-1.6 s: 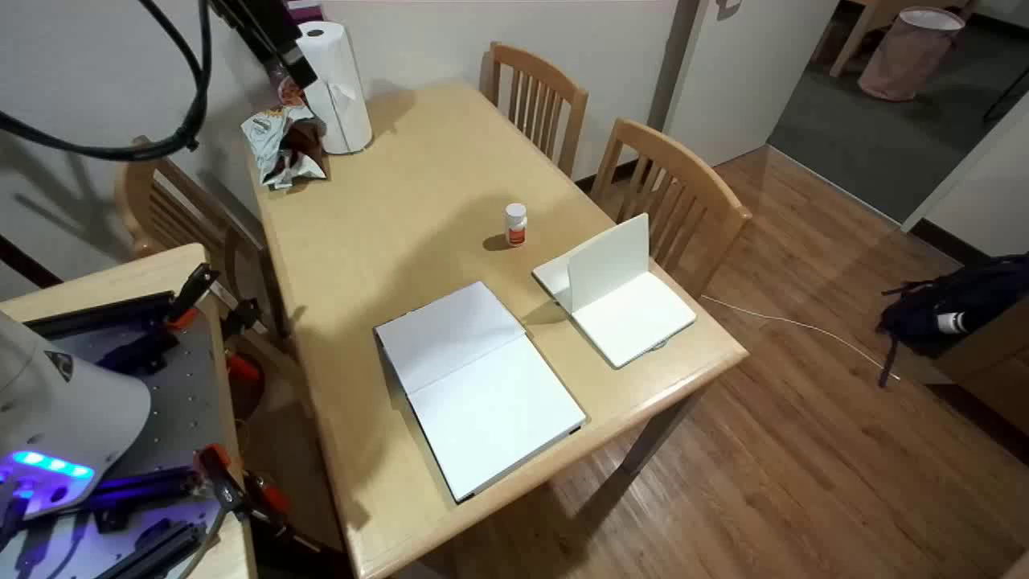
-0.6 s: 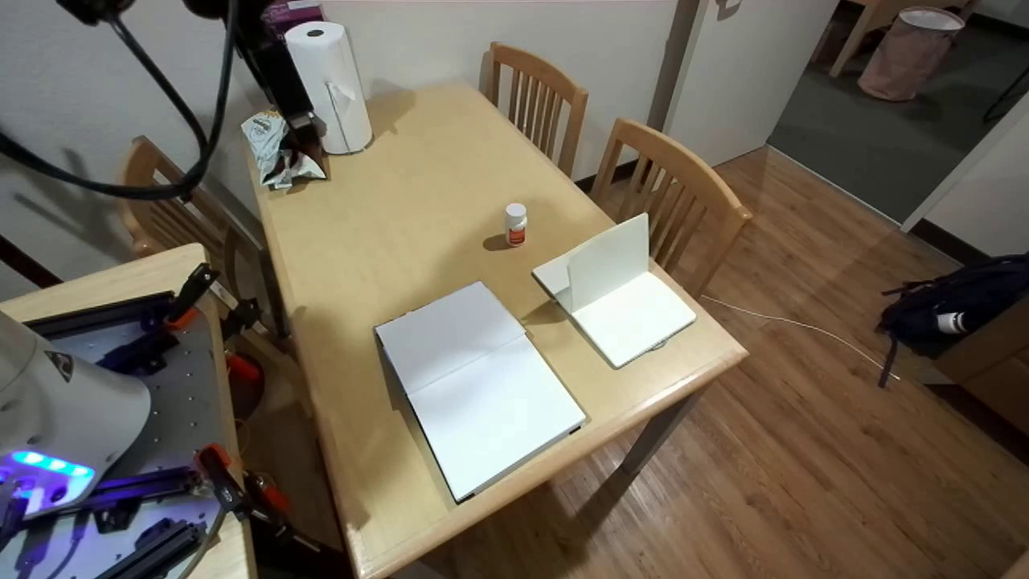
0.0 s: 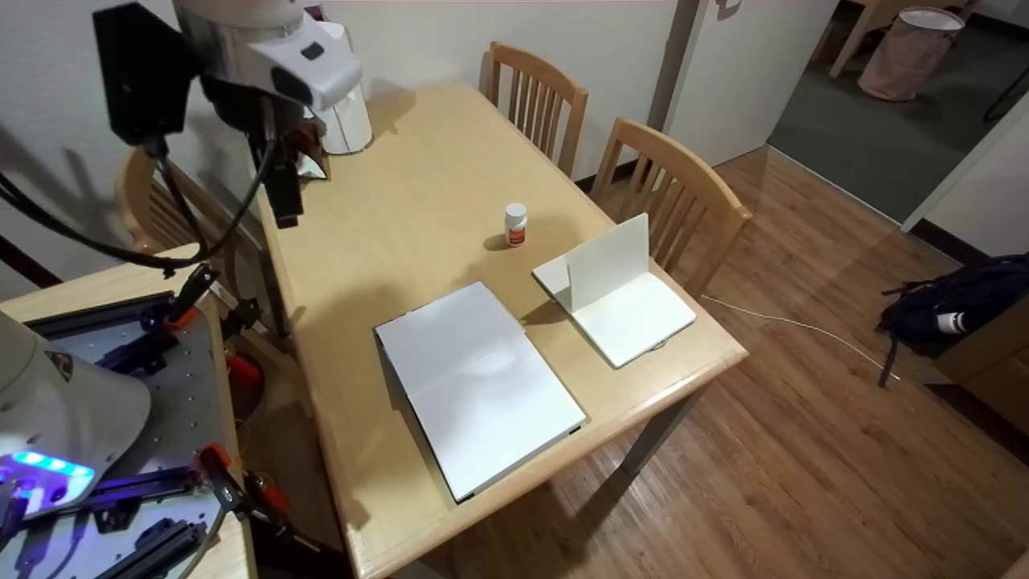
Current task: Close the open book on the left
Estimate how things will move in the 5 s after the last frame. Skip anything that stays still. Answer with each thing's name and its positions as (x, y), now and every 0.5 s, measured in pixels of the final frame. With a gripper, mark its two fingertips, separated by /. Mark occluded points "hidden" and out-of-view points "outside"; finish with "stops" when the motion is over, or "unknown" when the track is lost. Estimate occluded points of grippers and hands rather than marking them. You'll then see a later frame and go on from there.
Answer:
gripper: (287, 224)/(270, 171) (248, 274)/(233, 217) (253, 282)/(236, 226) (326, 285)/(287, 243) (359, 274)/(310, 238) (356, 282)/(306, 248) (340, 294)/(293, 259) (337, 294)/(292, 257) (337, 294)/(292, 257) (314, 296)/(271, 254) (275, 285)/(237, 235)

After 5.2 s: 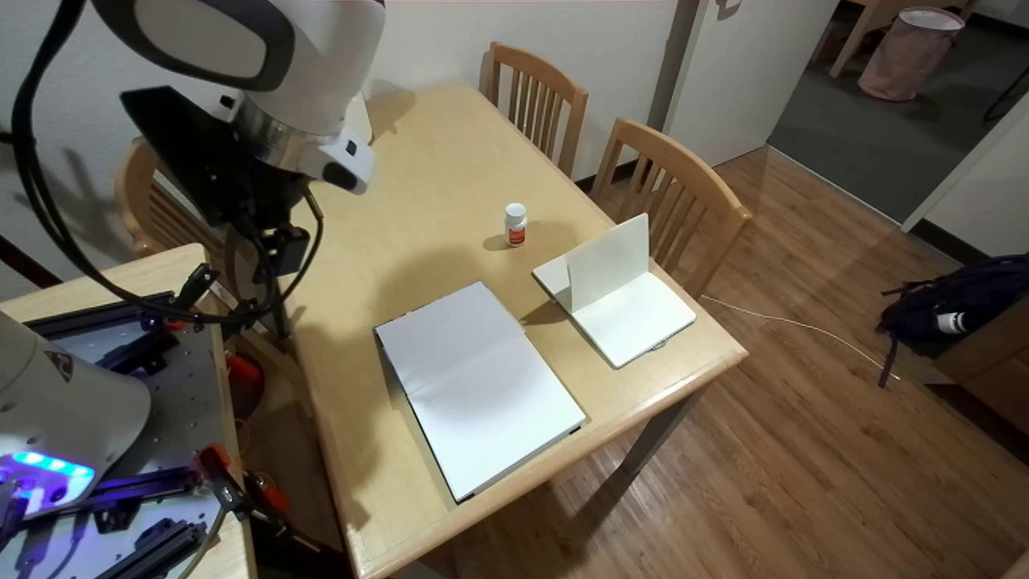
gripper: (261, 281)/(223, 228) (254, 279)/(217, 225) (250, 275)/(210, 222) (267, 362)/(232, 306) (293, 439)/(254, 391) (298, 446)/(261, 399) (305, 419)/(278, 366) (410, 408)/(373, 371) (434, 404)/(395, 373) (443, 386)/(403, 354) (495, 328)/(451, 302)

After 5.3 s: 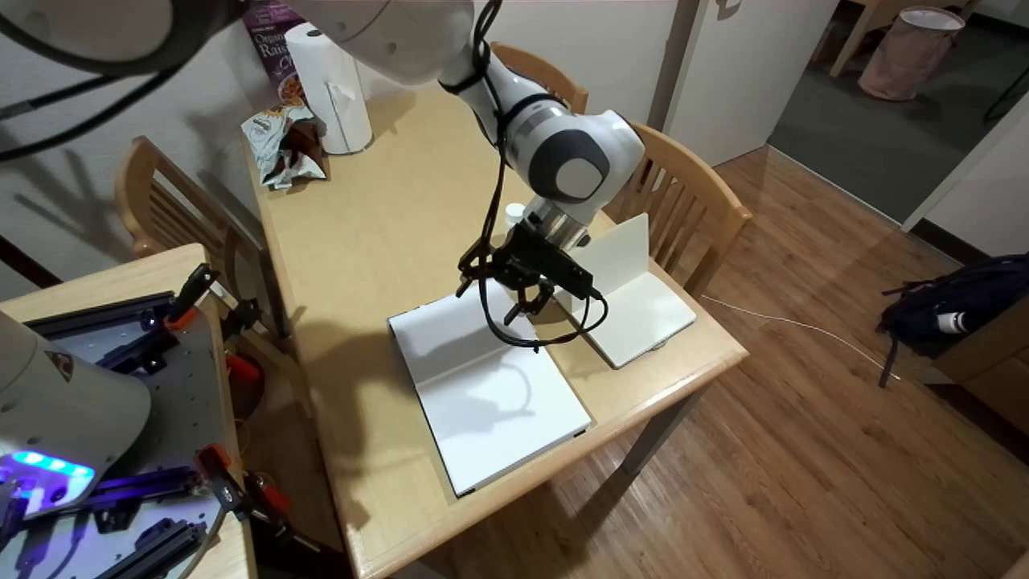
gripper: (504, 323)/(460, 298) (513, 321)/(471, 301) (509, 322)/(468, 301) (494, 315)/(455, 295) (466, 313)/(431, 288) (464, 313)/(430, 287) (464, 313)/(430, 287) (488, 318)/(455, 297) (498, 375)/(476, 371) (490, 362)/(471, 359) (494, 358)/(479, 360)

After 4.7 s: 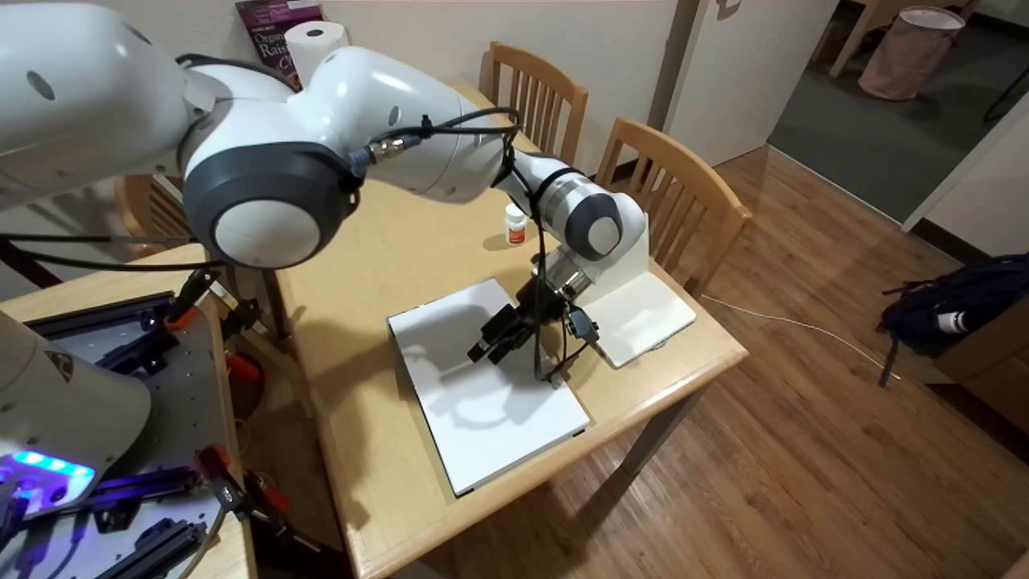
gripper: (491, 363)/(472, 360) (490, 351)/(481, 358) (485, 348)/(473, 346) (503, 350)/(477, 340) (504, 350)/(476, 338) (514, 359)/(480, 347) (518, 347)/(482, 334) (527, 339)/(491, 329) (537, 362)/(503, 357) (538, 359)/(503, 353) (544, 333)/(510, 330)

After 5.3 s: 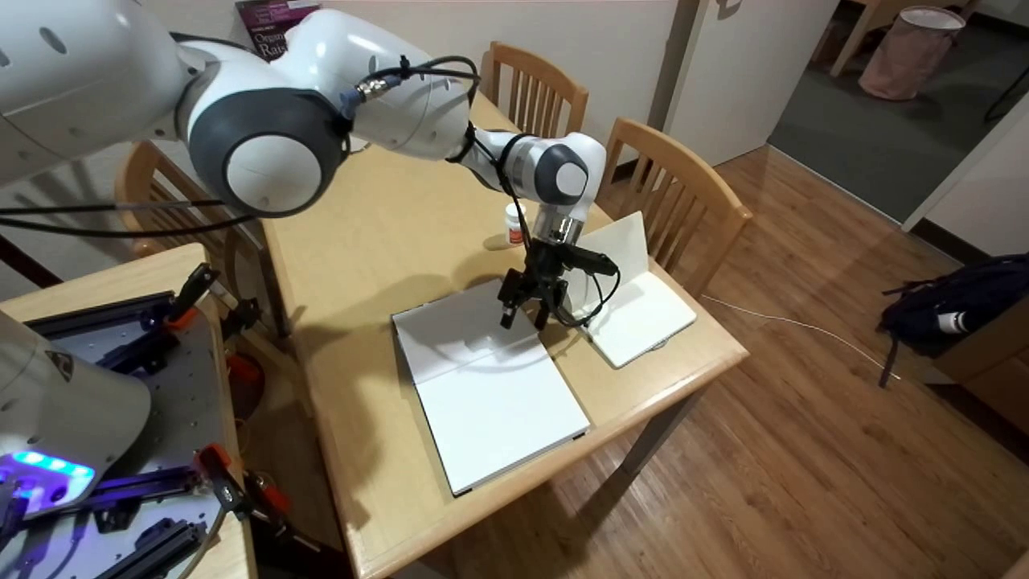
large white-paged book: (484, 383) (484, 383) (484, 383) (484, 383) (484, 383) (484, 383) (482, 383) (480, 383) (479, 376) (480, 363) (481, 353)
gripper: (538, 330)/(507, 328) (526, 332)/(496, 331) (514, 330)/(487, 329) (512, 330)/(485, 329) (512, 330)/(485, 329) (512, 330)/(485, 329) (512, 330)/(486, 329) (506, 334)/(491, 334) (496, 330)/(490, 331) (499, 319)/(494, 321) (503, 313)/(498, 316)

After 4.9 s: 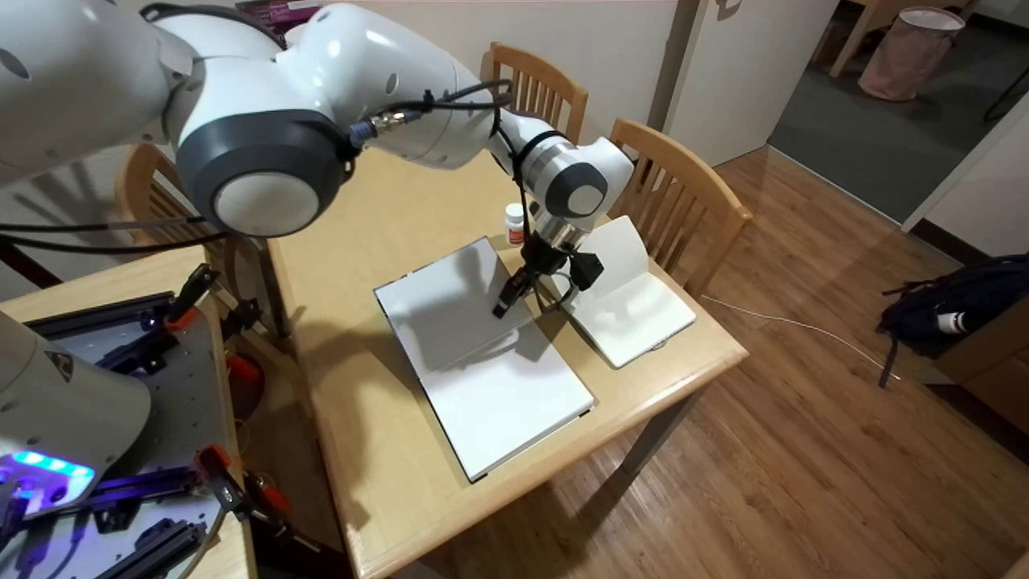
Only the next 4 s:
large white-paged book: (481, 354) (481, 349) (479, 323) (466, 317) (459, 313) stops
gripper: (503, 313)/(498, 317) (506, 310)/(501, 316) (510, 287)/(504, 293) (501, 278)/(495, 287) (501, 241)/(494, 253) (501, 221)/(487, 253) (501, 219)/(487, 251) (502, 219)/(486, 254) (529, 219)/(512, 261)

